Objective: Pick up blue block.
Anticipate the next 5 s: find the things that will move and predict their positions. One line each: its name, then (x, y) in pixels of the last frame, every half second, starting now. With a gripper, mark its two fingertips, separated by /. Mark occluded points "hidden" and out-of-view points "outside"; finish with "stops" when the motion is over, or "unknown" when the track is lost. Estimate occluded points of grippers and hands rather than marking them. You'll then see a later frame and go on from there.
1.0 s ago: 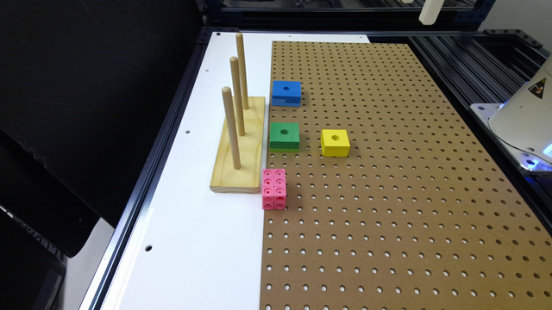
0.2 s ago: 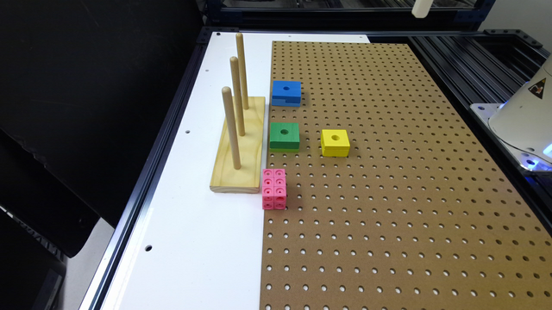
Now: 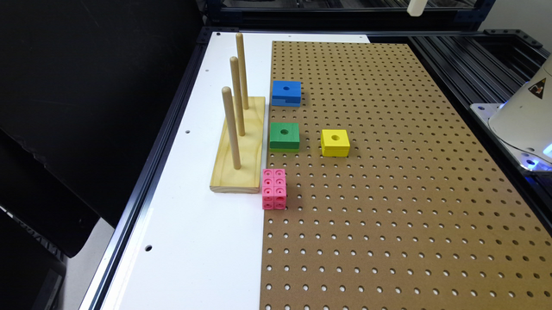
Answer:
robot gripper: (414, 15)/(398, 0) (386, 13)/(373, 0) (367, 9)/(357, 0) (354, 1)/(347, 0) outside outside (321, 15)/(316, 5) (312, 34)/(308, 17) (304, 52)/(301, 32) (299, 69)/(297, 49) (296, 81)/(294, 60)

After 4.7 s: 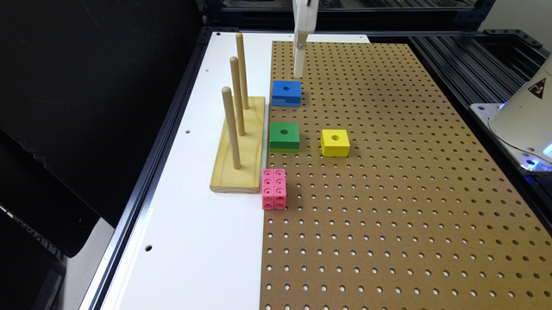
blue block: (286, 93) (286, 93) (286, 93) (286, 93) (286, 93) (286, 93) (286, 93) (286, 94) (287, 90) (288, 74) (289, 63)
robot gripper: (298, 76)/(296, 55) (295, 85)/(293, 63) (292, 94)/(291, 72) (289, 101)/(289, 78) (289, 105)/(288, 82) (288, 109)/(287, 86) (287, 110)/(286, 88) (284, 109)/(284, 90) (283, 104)/(283, 87) (284, 90)/(284, 72) (285, 78)/(285, 61)

